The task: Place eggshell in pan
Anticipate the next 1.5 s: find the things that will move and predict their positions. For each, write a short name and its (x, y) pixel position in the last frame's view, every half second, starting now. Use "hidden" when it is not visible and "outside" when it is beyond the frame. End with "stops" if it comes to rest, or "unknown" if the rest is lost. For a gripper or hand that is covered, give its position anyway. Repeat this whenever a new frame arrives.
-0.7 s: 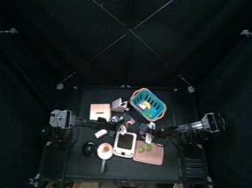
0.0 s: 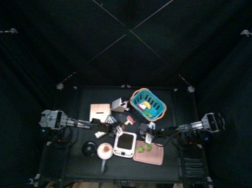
brown eggshell half: (122, 128) (114, 138) (110, 144) (106, 150)
robot's left gripper: (122, 126) (115, 135) (105, 148) (101, 152)

